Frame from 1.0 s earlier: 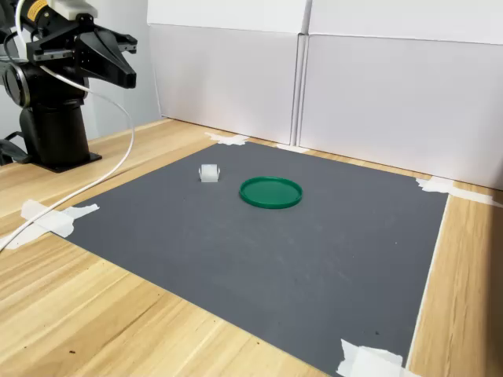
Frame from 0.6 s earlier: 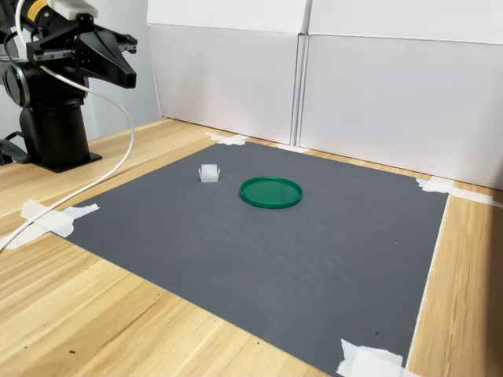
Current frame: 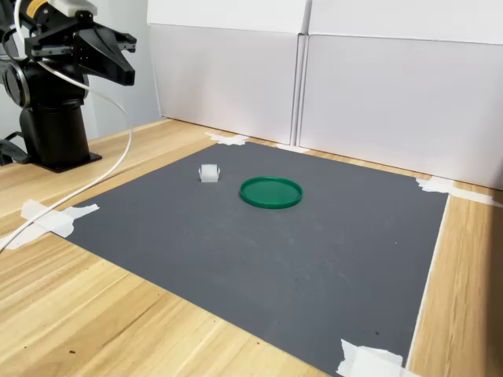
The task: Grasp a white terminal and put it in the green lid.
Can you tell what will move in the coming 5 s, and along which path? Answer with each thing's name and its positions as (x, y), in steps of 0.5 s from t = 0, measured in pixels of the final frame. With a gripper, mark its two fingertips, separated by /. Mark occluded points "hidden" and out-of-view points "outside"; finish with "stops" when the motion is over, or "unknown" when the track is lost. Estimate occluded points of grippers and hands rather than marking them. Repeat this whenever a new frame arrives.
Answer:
black robot gripper: (129, 79)/(132, 78) (137, 46)/(141, 46) (185, 57)/(187, 56) (207, 86)/(205, 86) (206, 101)/(195, 99) (207, 108)/(193, 100) (210, 130)/(198, 119) (209, 152)/(199, 137) (209, 168)/(197, 153) (213, 174)/(202, 160) (211, 176)/(203, 165)

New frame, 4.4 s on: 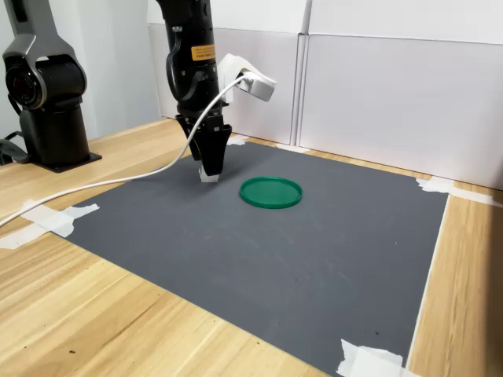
white terminal: (209, 173) (209, 173) (208, 173) (211, 164) (245, 136) (260, 163) (262, 180) stops
black robot gripper: (214, 174)/(201, 159) (212, 175)/(203, 164) (210, 177)/(204, 169) (211, 168)/(207, 162) (247, 139)/(241, 136) (263, 167)/(255, 162) (271, 181)/(258, 172) (297, 150)/(277, 148) (267, 76)/(258, 76) outside (138, 41)/(141, 40)

